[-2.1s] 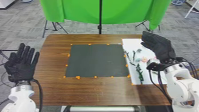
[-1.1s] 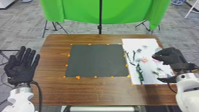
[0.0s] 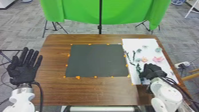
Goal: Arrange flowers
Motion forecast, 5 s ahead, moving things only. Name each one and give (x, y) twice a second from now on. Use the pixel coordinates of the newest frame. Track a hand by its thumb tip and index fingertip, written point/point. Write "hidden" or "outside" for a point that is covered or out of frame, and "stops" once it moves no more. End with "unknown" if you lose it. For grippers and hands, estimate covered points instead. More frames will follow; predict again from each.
green leafy sprig: (140, 73) (138, 75) (138, 75) (138, 75) (138, 74) (138, 72) (125, 72) (98, 70) (85, 68) (81, 70) (80, 68)
left hand: (15, 57)/(26, 48) (14, 58)/(25, 50) (14, 60)/(25, 51) (15, 61)/(25, 52) (15, 62)/(25, 54) (15, 64)/(25, 56) (16, 69)/(27, 61) (23, 71)/(33, 64) (30, 66)/(40, 59) stops
right hand: (140, 76)/(145, 65) (137, 78)/(141, 66) (134, 78)/(141, 67) (132, 78)/(141, 68) (132, 77)/(140, 67) (136, 75)/(140, 67) (124, 73)/(127, 67) (98, 70)/(101, 63) (83, 68)/(86, 59) (79, 71)/(81, 63) (77, 72)/(80, 63)

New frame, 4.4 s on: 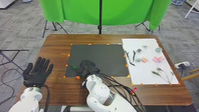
green leafy sprig: (81, 70) (80, 68) (80, 66) (79, 64) (79, 64) (80, 66) (80, 68) stops
left hand: (30, 64)/(40, 58) (29, 65)/(39, 58) (28, 66)/(38, 59) (28, 66)/(38, 60) (30, 66)/(39, 59) (29, 66)/(38, 60) (28, 66)/(37, 60) (26, 67)/(35, 61) (22, 68)/(32, 62) (19, 69)/(29, 62) (19, 69)/(29, 62)
right hand: (79, 71)/(82, 63) (77, 72)/(80, 63) (75, 72)/(79, 63) (73, 73)/(78, 63) (74, 75)/(78, 64) (74, 74)/(78, 63) (74, 73)/(78, 62) (92, 64)/(98, 55) (139, 44)/(149, 38) (164, 58)/(173, 54) (167, 71)/(175, 65)

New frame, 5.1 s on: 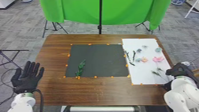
thin branched sprig with buds: (163, 75) (163, 75) (163, 76) (163, 76) (160, 72) (141, 67) (106, 67) (102, 66) (97, 65) (95, 66) (96, 68)
left hand: (19, 69)/(29, 62) (20, 70)/(30, 62) (21, 70)/(30, 63) (21, 70)/(31, 63) (21, 70)/(31, 64) (24, 69)/(34, 62) (34, 64)/(44, 58) (39, 64)/(48, 58) (43, 63)/(52, 58) (44, 62)/(53, 58) (41, 64)/(50, 59)
right hand: (166, 73)/(174, 66) (165, 72)/(173, 66) (164, 72)/(172, 66) (163, 74)/(171, 68) (161, 72)/(168, 67) (143, 66)/(149, 61) (109, 65)/(113, 59) (103, 65)/(107, 60) (98, 64)/(102, 60) (95, 64)/(99, 61) (94, 64)/(99, 59)

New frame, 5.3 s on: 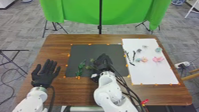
dark green forked stem: (131, 58) (131, 58) (131, 58) (131, 58) (131, 58) (131, 58) (131, 58) (131, 58) (130, 60) (128, 62) (112, 67)
left hand: (39, 65)/(48, 60) (36, 66)/(46, 60) (32, 70)/(42, 64) (33, 70)/(42, 64) (33, 70)/(43, 65) (34, 70)/(43, 65) (35, 70)/(45, 65) (35, 71)/(45, 65) (36, 71)/(45, 65) (36, 70)/(46, 65) (39, 69)/(48, 64)
right hand: (94, 63)/(99, 58) (93, 63)/(101, 56) (105, 67)/(113, 60) (113, 62)/(122, 55) (122, 57)/(130, 50) (129, 54)/(138, 48) (126, 60)/(134, 51) (129, 59)/(133, 51) (130, 59)/(133, 52) (131, 58)/(134, 53) (116, 64)/(119, 59)

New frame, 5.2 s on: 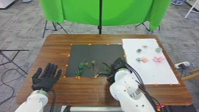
dark green forked stem: (108, 70) (112, 69) (113, 69) (113, 69) (112, 69) (110, 70) stops
left hand: (40, 68)/(49, 64) (38, 70)/(47, 65) (37, 70)/(46, 65) stops
right hand: (111, 67)/(114, 63) (116, 65)/(121, 59) (118, 64)/(125, 56) (122, 71)/(126, 60) (118, 74)/(123, 63) (115, 75)/(120, 64) (117, 72)/(123, 63) (117, 70)/(125, 61) (114, 71)/(122, 62) (117, 69)/(123, 61) (129, 61)/(131, 55)

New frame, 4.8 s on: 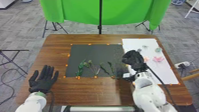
light blue flower: hidden (139, 59) hidden hidden (101, 49) hidden hidden hidden (76, 68) stops
left hand: (37, 71)/(46, 66) (37, 71)/(46, 65) (37, 68)/(46, 63) (33, 67)/(43, 62) (33, 67)/(42, 61) (37, 65)/(46, 60) (37, 65)/(46, 60) (37, 66)/(46, 61) stops
right hand: (123, 60)/(125, 55) (138, 62)/(139, 55) (138, 62)/(139, 55) (120, 56)/(121, 49) (89, 55)/(88, 47) (70, 64)/(68, 55) (73, 67)/(71, 56) (87, 62)/(86, 52) (124, 48)/(124, 41) (138, 55)/(139, 48) (142, 60)/(143, 53)

